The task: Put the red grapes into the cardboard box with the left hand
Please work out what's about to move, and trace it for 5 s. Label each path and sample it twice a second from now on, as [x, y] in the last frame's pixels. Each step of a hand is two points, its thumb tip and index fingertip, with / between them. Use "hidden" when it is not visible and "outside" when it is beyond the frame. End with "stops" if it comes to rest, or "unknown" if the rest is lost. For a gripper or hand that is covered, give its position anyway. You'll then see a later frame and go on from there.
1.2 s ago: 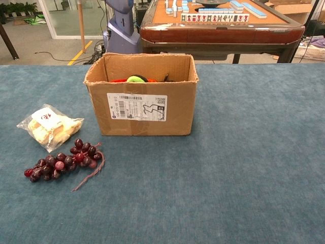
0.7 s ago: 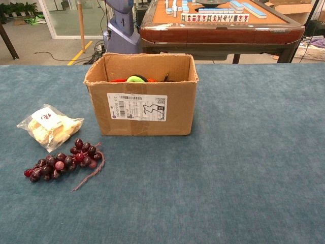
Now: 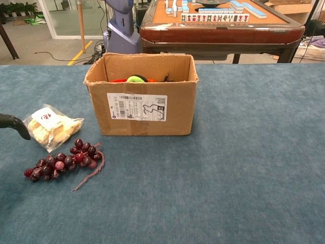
bunch of red grapes: [65, 162] [65, 162] [65, 162] [64, 164] [62, 164] [61, 158] [57, 151] [45, 140] [29, 95] [44, 65] [80, 60]
white and black robot hand: [0, 188]/[28, 138] [38, 185]/[68, 142] [56, 179]/[77, 138] [61, 181]/[76, 147] [60, 181]/[68, 155] [58, 174]/[65, 152] [55, 164]/[60, 145] [43, 153]/[48, 133] [29, 109]/[30, 86] [44, 78]/[45, 53] [77, 72]/[83, 47]

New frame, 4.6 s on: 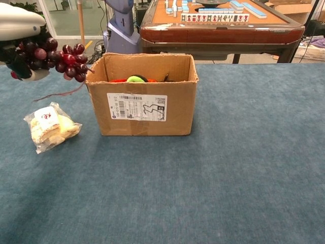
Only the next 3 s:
bunch of red grapes: [49, 59] [88, 60] [105, 58] [117, 55] [130, 68] [132, 71] [132, 71]
white and black robot hand: [48, 73]/[50, 47] [85, 71]/[92, 48] [101, 68]/[109, 44] [110, 62]/[123, 31] [103, 58]/[123, 26] [69, 61]/[87, 34] [15, 91]/[34, 66]

